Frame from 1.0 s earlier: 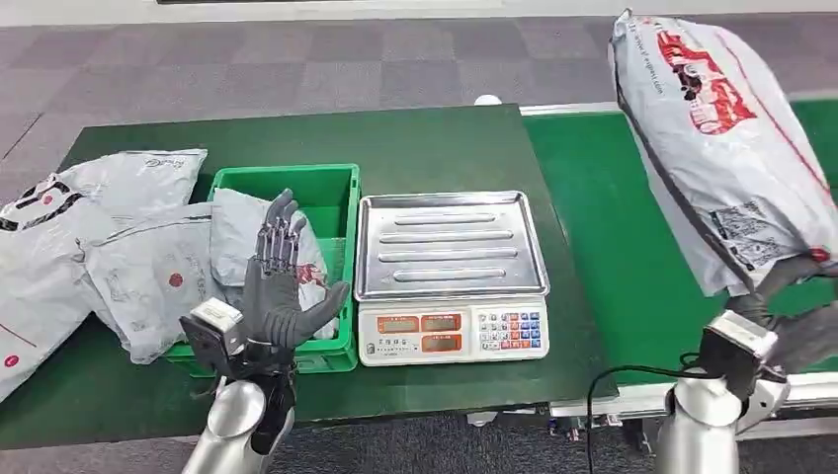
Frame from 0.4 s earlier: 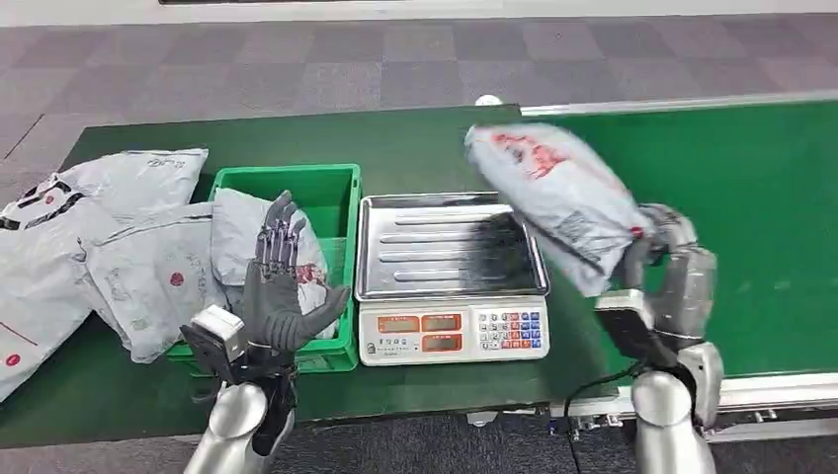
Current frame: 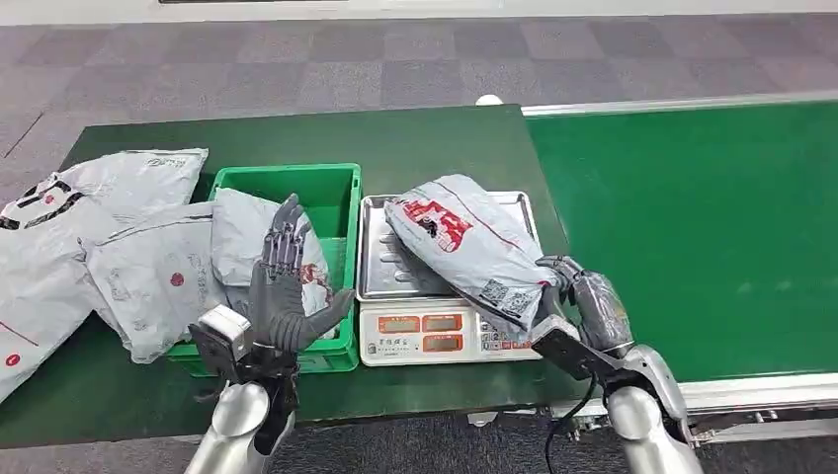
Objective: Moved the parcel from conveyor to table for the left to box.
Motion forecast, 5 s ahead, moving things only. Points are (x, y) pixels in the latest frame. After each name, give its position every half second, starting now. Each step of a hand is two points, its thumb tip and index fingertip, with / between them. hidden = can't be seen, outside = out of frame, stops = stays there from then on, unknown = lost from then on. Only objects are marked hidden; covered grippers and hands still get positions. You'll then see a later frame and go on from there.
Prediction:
white plastic parcel with red print: (471, 251) (446, 257) (442, 260) (437, 263) (433, 263) (433, 263) (433, 264) (436, 266) (439, 268) (445, 273) (448, 278)
left robot hand: (350, 293)/(295, 196) (348, 293)/(293, 196) (348, 294)/(294, 197) (348, 294)/(294, 197) (357, 279)/(308, 185) (375, 263)/(328, 174) (392, 246)/(343, 172) (399, 253)/(368, 195) (401, 265)/(391, 221) (401, 272)/(398, 241) (401, 274)/(397, 251)
right robot hand: (549, 284)/(538, 264) (526, 296)/(512, 276) (523, 299)/(509, 276) (519, 301)/(506, 276) (511, 314)/(516, 246) (511, 318)/(528, 227) (642, 260)/(775, 221) (673, 241)/(834, 207) (658, 238)/(830, 183) (633, 236)/(817, 162) (627, 236)/(803, 160)

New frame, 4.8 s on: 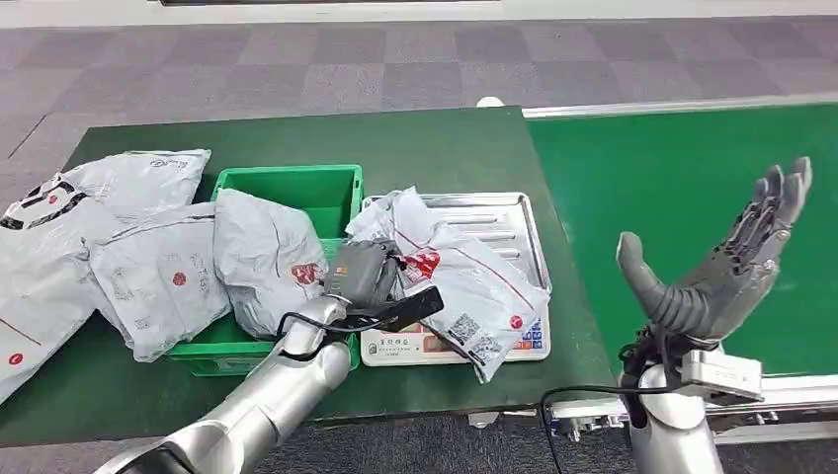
white plastic parcel with red print: (448, 278) (448, 278) (400, 238) (316, 180) (299, 191) (290, 199) (289, 201) (288, 202) (288, 202) (284, 201) (266, 196)
left robot hand: (401, 274)/(397, 250) (402, 274)/(398, 253) (337, 237)/(337, 220) (241, 191)/(246, 176) (251, 198)/(253, 183) (272, 213)/(266, 198) (272, 218)/(266, 203) (272, 220)/(267, 205) (272, 221)/(267, 206) (265, 220)/(259, 205) (235, 216)/(229, 200)

